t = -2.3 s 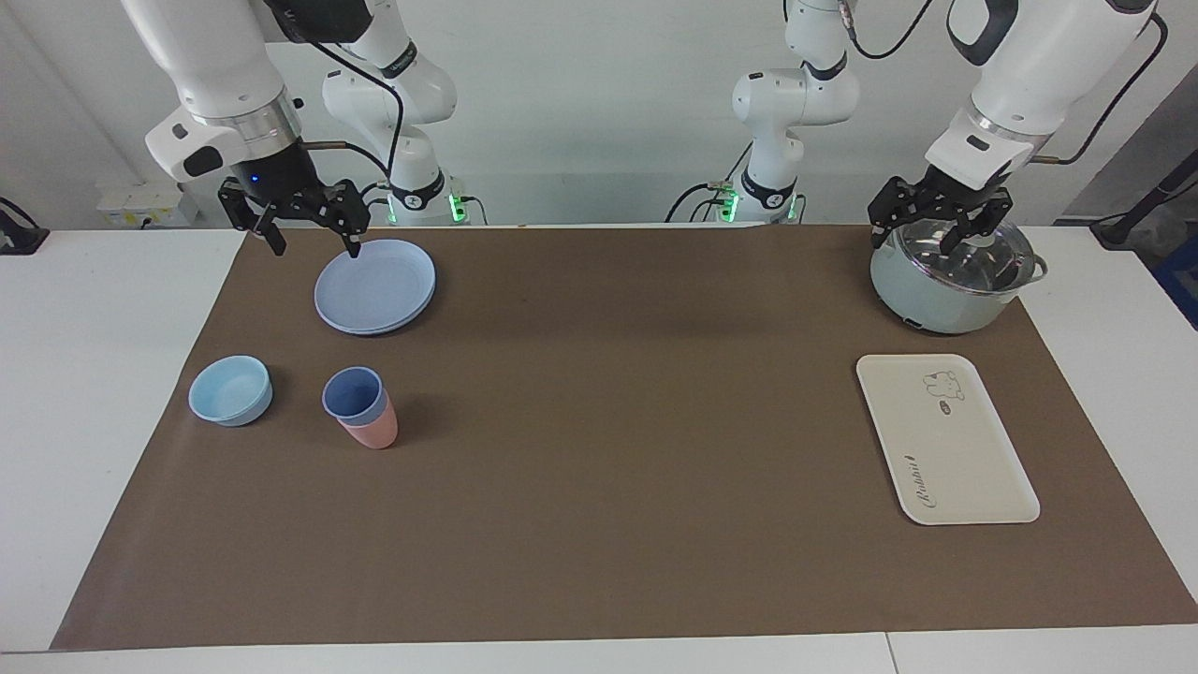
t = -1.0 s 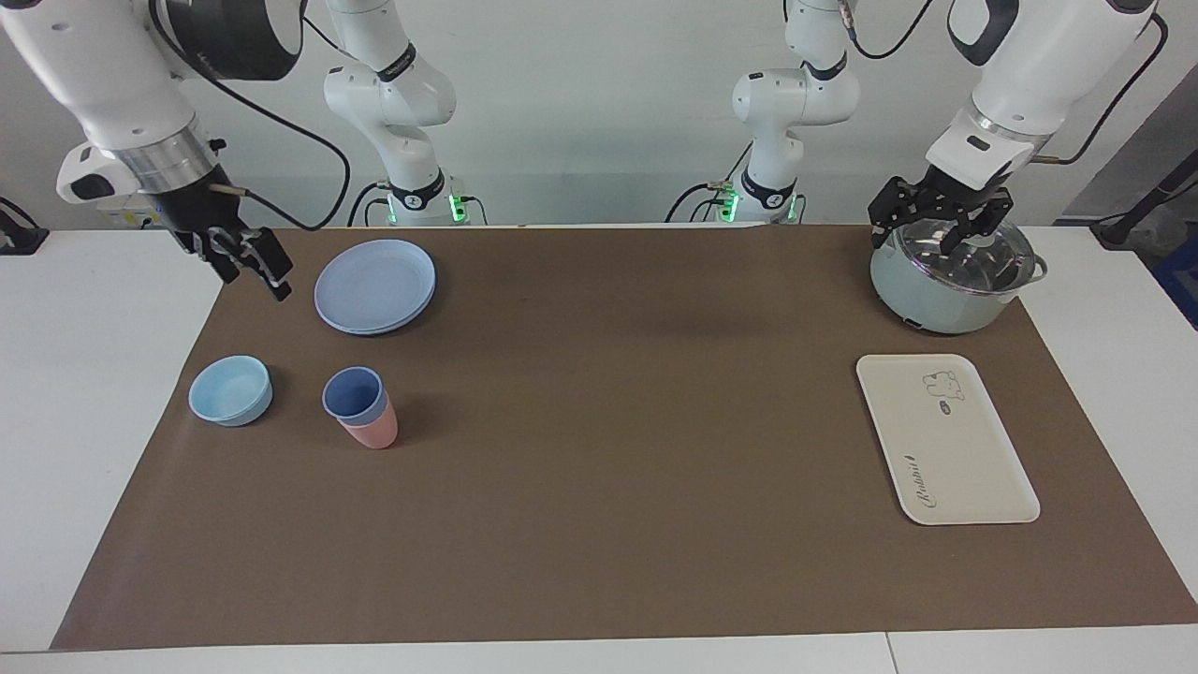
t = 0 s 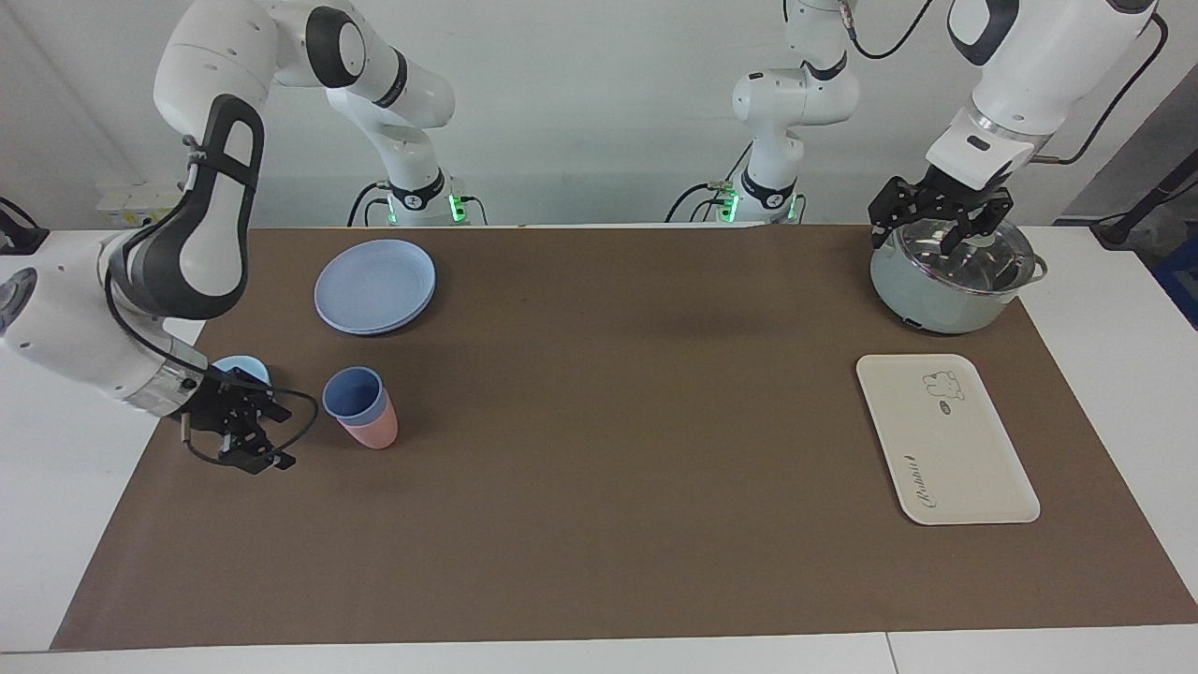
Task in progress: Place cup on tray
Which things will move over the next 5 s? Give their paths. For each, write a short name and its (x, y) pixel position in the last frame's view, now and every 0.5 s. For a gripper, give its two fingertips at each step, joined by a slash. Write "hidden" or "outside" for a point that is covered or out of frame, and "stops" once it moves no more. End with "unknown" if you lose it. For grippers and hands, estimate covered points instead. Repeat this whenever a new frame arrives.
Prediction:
blue cup: (359, 404) (359, 404) (359, 404) (360, 404) (371, 402) (406, 392) (497, 368) (574, 351) (599, 343) stops
pink cup: (365, 416) (365, 416) (365, 416) (366, 416) (376, 412) (410, 402) (498, 380) (570, 365) (594, 359) stops
robot's left gripper: (881, 243)/(945, 248) (881, 243)/(945, 248) (881, 243)/(945, 248) (881, 243)/(945, 248) (881, 243)/(945, 248) (881, 243)/(945, 248) (880, 243)/(943, 248) (750, 280)/(804, 272) (664, 284)/(702, 283) (641, 326)/(673, 327) (609, 326)/(641, 327)
robot's right gripper: (285, 420)/(290, 463) (331, 432)/(335, 476) (343, 415)/(347, 460) (355, 403)/(361, 448) (373, 401)/(378, 442) (410, 389)/(417, 428) (491, 366)/(505, 404) (581, 343)/(594, 381) stops

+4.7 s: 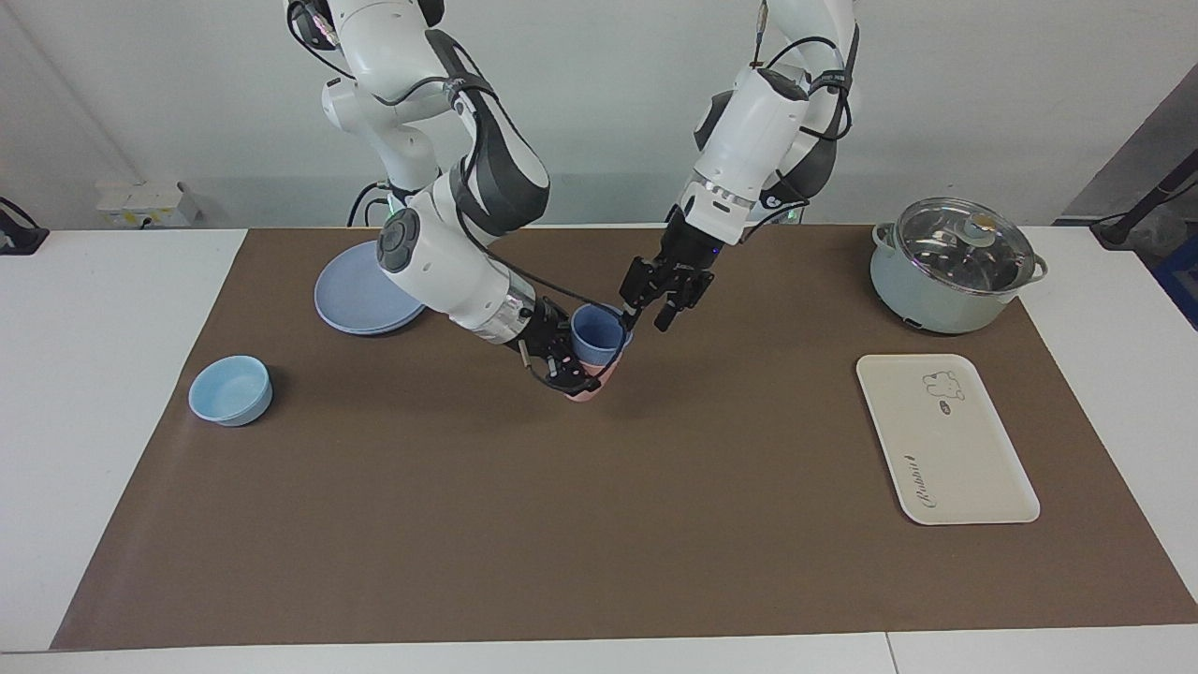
blue cup: (595, 348) (595, 350) (595, 345) (592, 332) (624, 278) (806, 333) (912, 370) (953, 403) stops
pink cup: (590, 365) (589, 367) (585, 372) (577, 378) (504, 403) (421, 410) (376, 410) (361, 416) stops
robot's left gripper: (627, 328)/(659, 329) (604, 324)/(635, 326) (617, 337)/(620, 337) (614, 320)/(617, 320) (647, 263)/(649, 263) (882, 319)/(884, 319) (998, 359)/(1001, 359) (976, 392)/(980, 391) (980, 357)/(1026, 355) (889, 314)/(953, 321) (869, 285)/(933, 289)
robot's right gripper: (584, 348)/(595, 386) (584, 351)/(594, 389) (581, 356)/(591, 394) (573, 359)/(581, 398) (509, 387)/(504, 430) (421, 394)/(404, 438) (366, 392)/(345, 434) (377, 402)/(360, 442) (366, 401)/(343, 448) (309, 398)/(291, 439) (293, 354)/(323, 377)

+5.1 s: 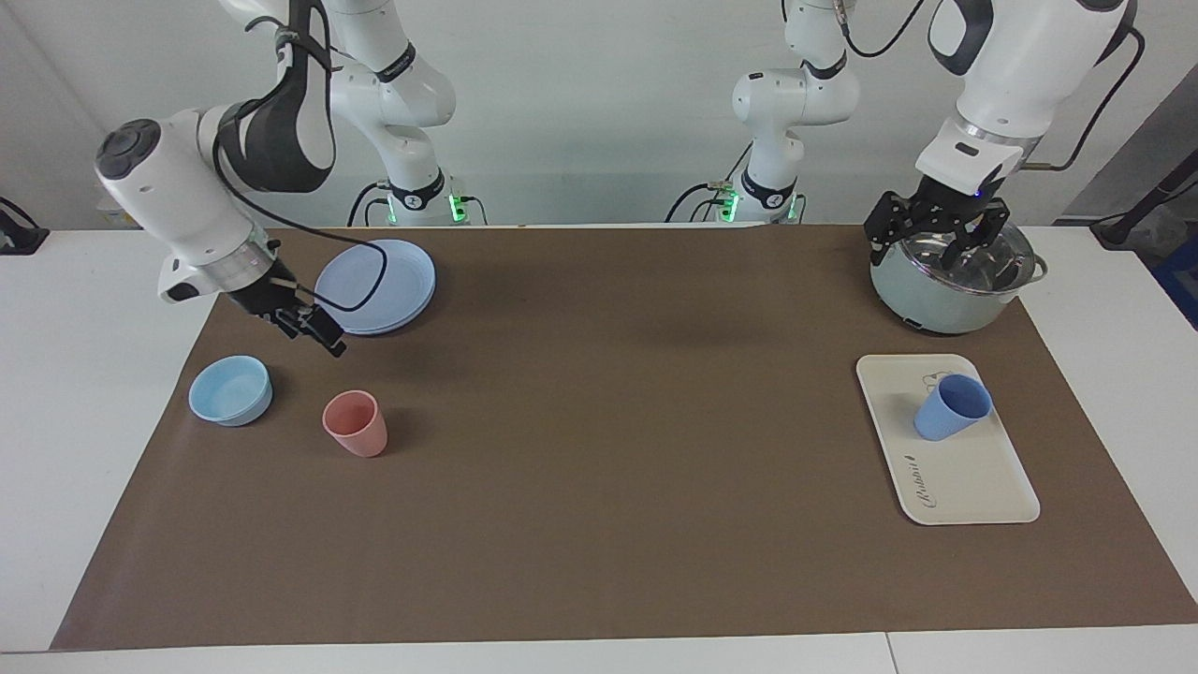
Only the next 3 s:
robot's left gripper: (880, 260)/(946, 263) (891, 240)/(959, 242) (896, 240)/(964, 243) (898, 250)/(966, 253) (895, 259)/(962, 263) stops
robot's right gripper: (297, 336)/(339, 352) (291, 300)/(353, 304) (274, 262)/(345, 265) (273, 263)/(344, 266) (263, 257)/(335, 260) (269, 249)/(340, 251) (270, 242)/(339, 245)

